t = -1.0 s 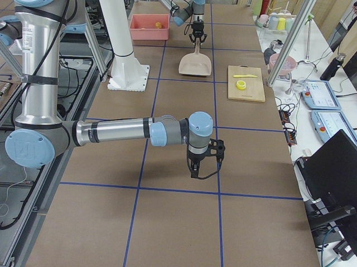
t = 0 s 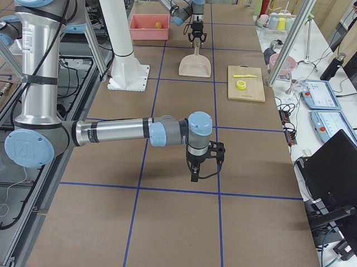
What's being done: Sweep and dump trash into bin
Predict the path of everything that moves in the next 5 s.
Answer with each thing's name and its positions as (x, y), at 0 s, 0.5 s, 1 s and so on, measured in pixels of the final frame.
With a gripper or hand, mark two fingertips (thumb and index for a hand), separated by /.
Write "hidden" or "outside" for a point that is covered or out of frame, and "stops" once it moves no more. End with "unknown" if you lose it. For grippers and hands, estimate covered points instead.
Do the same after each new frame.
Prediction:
bystander's hand: outside outside outside outside (351, 7)/(353, 10) (351, 8)/(353, 11) (351, 9)/(353, 12) (342, 17)/(343, 20) (331, 27)/(330, 30) (330, 29)/(329, 33) (331, 30)/(330, 33)
robot's left gripper: (201, 49)/(194, 49) (202, 43)/(191, 43) (211, 27)/(200, 29) (212, 12)/(203, 15) (206, 0)/(200, 5) outside/(200, 4) stops
robot's right gripper: (195, 162)/(194, 180) (195, 163)/(194, 180) (195, 164)/(193, 182) (194, 166)/(192, 184) (193, 167)/(191, 186) (192, 168)/(190, 187) stops

